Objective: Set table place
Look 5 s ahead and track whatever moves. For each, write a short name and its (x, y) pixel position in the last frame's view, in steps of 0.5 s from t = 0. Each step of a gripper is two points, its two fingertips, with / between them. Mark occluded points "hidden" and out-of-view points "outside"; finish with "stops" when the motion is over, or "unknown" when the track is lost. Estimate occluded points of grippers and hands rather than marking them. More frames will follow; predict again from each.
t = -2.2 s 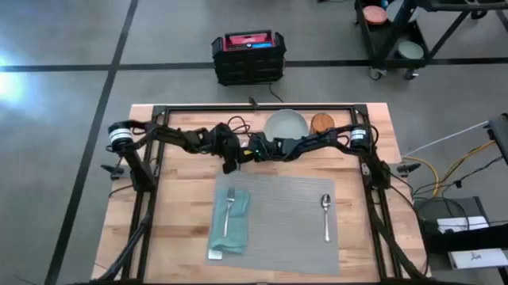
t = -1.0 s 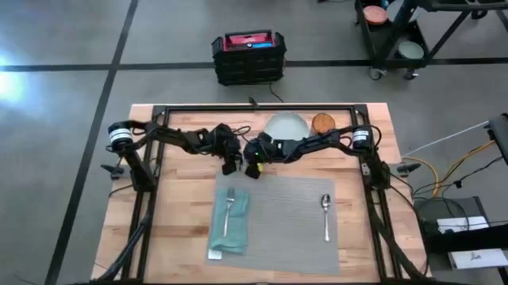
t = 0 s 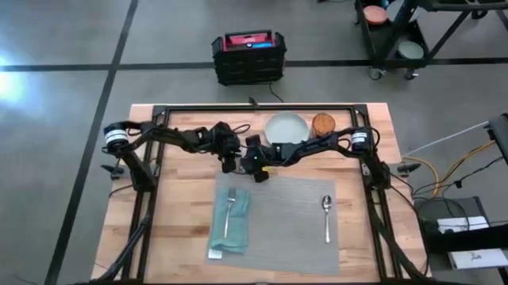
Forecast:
left gripper: (240, 162)/(241, 155) (241, 158)/(242, 155) (245, 158)/(245, 155) (245, 158)/(246, 155) (244, 157)/(245, 153) (242, 155)/(243, 150) (240, 153)/(241, 148) (239, 153)/(239, 148) (239, 153)/(239, 148) (238, 152)/(238, 147) (237, 149)/(237, 144)

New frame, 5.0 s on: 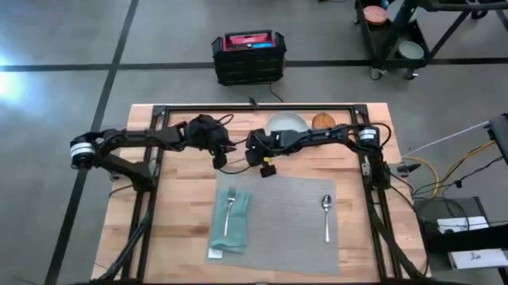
silver table knife: (249, 158) (260, 151) (280, 169) (284, 196) (278, 199) (277, 197) (277, 197) (277, 197) (276, 197) (276, 195) (286, 180)
left gripper: (237, 149)/(237, 144) (230, 142)/(230, 138) (232, 147)/(232, 142) (248, 182)/(250, 177) (251, 209)/(260, 201) (255, 212)/(264, 207) (258, 210)/(262, 208) (259, 209)/(263, 207) (261, 208)/(264, 206) (263, 206)/(265, 203) (275, 192)/(278, 189)
right gripper: (252, 159)/(251, 156) (261, 153)/(260, 150) (282, 170)/(281, 167) (289, 196)/(287, 193) (285, 199)/(283, 196) (284, 198)/(283, 195) (284, 198)/(282, 195) (283, 200)/(282, 193) (283, 201)/(281, 192) (306, 199)/(306, 184) (306, 202)/(310, 192)

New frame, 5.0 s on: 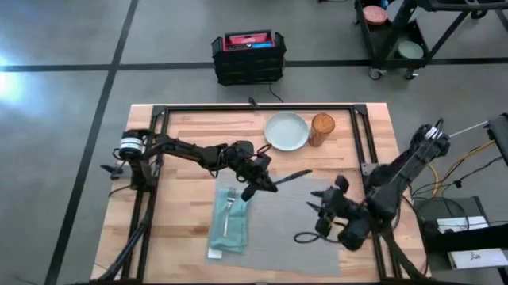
silver table knife: (286, 180) (289, 175) (288, 173) (287, 170) (287, 168) (295, 173) (306, 191) (310, 216) (313, 218) stops
left gripper: (275, 192)/(278, 189) (283, 188)/(285, 185) (285, 186)/(287, 184) (285, 183)/(287, 181) (286, 181)/(287, 179) (279, 183)/(281, 176) (269, 189)/(271, 180) (271, 199)/(272, 192) (270, 204)/(272, 197) stops
right gripper: (306, 202)/(310, 192) (288, 196)/(293, 188) (288, 180)/(293, 172) (284, 176)/(287, 170) (281, 172)/(282, 168) (289, 177)/(291, 174) (303, 194)/(305, 192) (307, 215)/(311, 214) (311, 217)/(314, 217) (313, 216)/(317, 215) (313, 215)/(319, 215)

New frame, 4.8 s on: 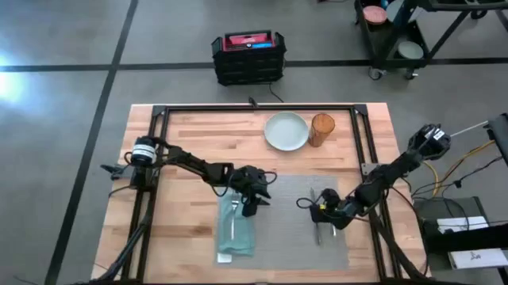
pale green plate: (287, 131) (287, 131) (287, 131) (287, 131) (287, 131) (287, 131) (287, 131) (281, 139) (283, 179) (286, 207) (286, 215)
left gripper: (270, 204)/(271, 198) (270, 204)/(271, 198) (270, 204)/(271, 198) (269, 204)/(271, 197) (270, 175)/(271, 166) (279, 160)/(279, 151) (286, 152)/(287, 145) (279, 159)/(279, 155) (276, 198)/(278, 194) (275, 226)/(278, 222) (274, 234)/(278, 228)
right gripper: (314, 215)/(318, 215) (313, 215)/(320, 215) (313, 213)/(322, 211) (312, 205)/(320, 200) (307, 183)/(311, 176) (306, 179)/(311, 171) (306, 181)/(312, 173) (311, 186)/(314, 179) (313, 189)/(316, 183) (313, 195)/(316, 191) (312, 203)/(315, 199)

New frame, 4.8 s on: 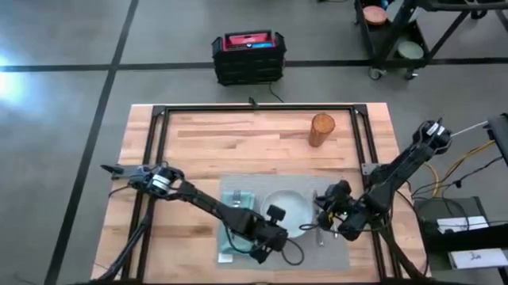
silver table knife: (318, 218) (318, 218) (318, 218) (318, 218) (318, 218) (313, 218) (307, 207) (301, 202) stops
pale green plate: (287, 214) (286, 216) (286, 216) (286, 216) (286, 216) (279, 215) (274, 207) (267, 202) stops
gray placemat: (283, 222) (283, 222) (283, 222) (283, 222) (283, 222) (275, 220) (269, 212) (263, 207) stops
teal napkin: (237, 224) (237, 224) (237, 224) (237, 224) (237, 224) (231, 221) (225, 215) (219, 211) stops
silver fork: (235, 214) (235, 214) (235, 214) (235, 214) (236, 214) (229, 211) (224, 206) (217, 202) stops
silver spoon: (333, 214) (333, 214) (333, 214) (333, 214) (333, 214) (327, 214) (321, 202) (314, 197) stops
left gripper: (275, 233)/(278, 229) (271, 237)/(277, 227) (246, 206)/(250, 198) (221, 176)/(223, 169) (226, 179)/(227, 176) (221, 177)/(221, 174) (215, 173)/(216, 170) (210, 169)/(210, 165) stops
right gripper: (313, 202)/(316, 198) (311, 206)/(314, 201) (313, 195)/(316, 190) (315, 184)/(317, 178) (323, 181)/(325, 178) (319, 180)/(321, 177) (312, 170)/(314, 167) (308, 159)/(311, 153) (310, 145)/(315, 135) (310, 138)/(318, 127) (310, 131)/(321, 119)

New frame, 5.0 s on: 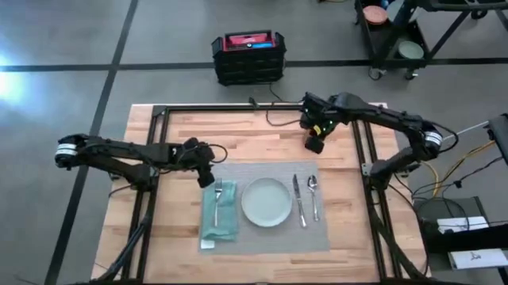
silver table knife: (300, 201) (300, 201) (300, 201) (300, 201) (300, 201) (300, 201) (300, 201) (300, 201) (300, 201) (291, 207) (291, 207)
pale green plate: (267, 202) (267, 202) (267, 202) (267, 202) (267, 202) (267, 202) (267, 202) (267, 202) (267, 202) (257, 210) (257, 210)
amber cup: (320, 130) (308, 141) (305, 144) (299, 145) (307, 134) (312, 126) (321, 132) (323, 144) (325, 158) (300, 162) (299, 158)
gray placemat: (263, 207) (263, 207) (263, 207) (263, 207) (263, 207) (263, 207) (263, 207) (263, 207) (263, 207) (254, 215) (254, 215)
teal napkin: (219, 211) (219, 211) (219, 211) (219, 211) (219, 211) (219, 211) (219, 211) (219, 211) (219, 211) (210, 222) (210, 222)
silver fork: (217, 202) (217, 202) (217, 202) (217, 202) (217, 202) (217, 202) (217, 202) (217, 202) (217, 202) (207, 212) (207, 212)
silver spoon: (314, 197) (314, 197) (314, 197) (314, 197) (314, 197) (314, 197) (314, 197) (314, 197) (314, 197) (305, 202) (305, 202)
left gripper: (210, 167)/(211, 162) (214, 168)/(215, 163) (215, 168)/(217, 164) (215, 168)/(217, 164) (216, 168)/(219, 164) (220, 168)/(223, 164) (222, 168)/(225, 163) stops
right gripper: (310, 131)/(321, 119) (299, 140)/(313, 133) (296, 140)/(310, 133) (295, 136)/(310, 131) (298, 130)/(312, 124) (303, 120)/(317, 115) (306, 134)/(314, 122) (313, 141)/(318, 128) (317, 159)/(321, 146) (306, 158)/(309, 148) (322, 158)/(325, 147)

